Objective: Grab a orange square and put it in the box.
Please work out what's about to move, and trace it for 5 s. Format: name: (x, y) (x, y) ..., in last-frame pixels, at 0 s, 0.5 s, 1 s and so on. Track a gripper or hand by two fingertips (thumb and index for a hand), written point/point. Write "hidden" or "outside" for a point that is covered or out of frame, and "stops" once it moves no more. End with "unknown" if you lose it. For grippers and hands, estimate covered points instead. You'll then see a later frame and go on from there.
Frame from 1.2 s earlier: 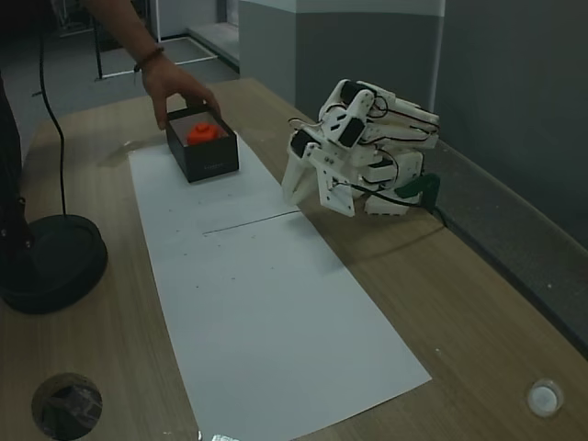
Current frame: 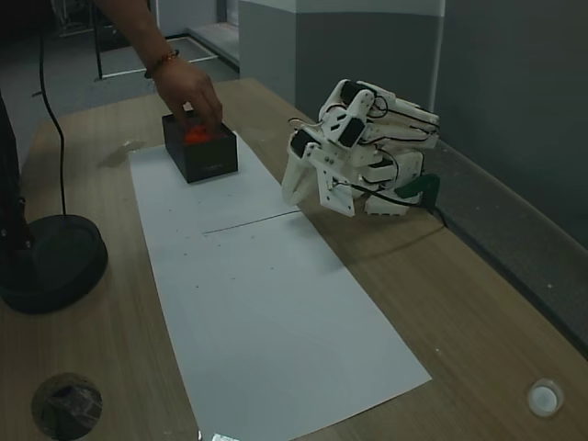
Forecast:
orange cube: (198, 143) (199, 143) (202, 167) (207, 225) (207, 271) (199, 271) stops
white robot gripper: (286, 201)/(293, 204) (286, 201)/(293, 204) (286, 201)/(293, 204) (286, 201)/(293, 204) (286, 201)/(293, 204) (286, 201)/(293, 204) (278, 198)/(285, 202) (255, 193)/(276, 204) (225, 189)/(269, 208) (187, 222)/(241, 231) (176, 256)/(227, 253)
human hand: (187, 131)/(212, 134) (188, 131)/(209, 131) (189, 152)/(210, 151) (192, 205)/(217, 206) (185, 243)/(224, 248) outside outside outside outside outside outside

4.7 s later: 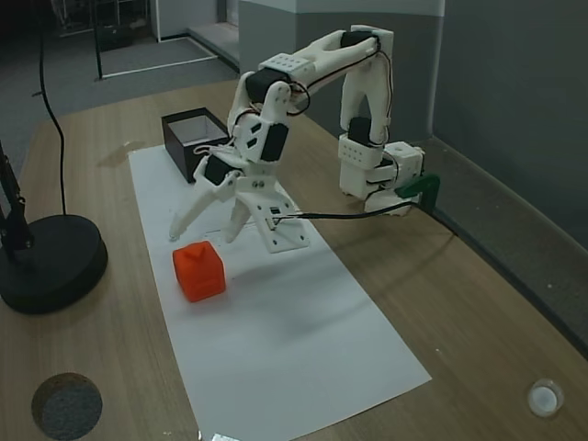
orange cube: (199, 271) (199, 271) (198, 245) (195, 185) (192, 124) (194, 128) (197, 142) stops
white robot gripper: (172, 239)/(228, 242) (178, 267)/(227, 260) (178, 243)/(214, 233) (179, 181)/(209, 177) (179, 119)/(205, 120) (182, 121)/(207, 122) (181, 105)/(207, 109) (218, 65)/(228, 71) (275, 71)/(277, 79) (288, 94)/(289, 101) (268, 181)/(274, 186)

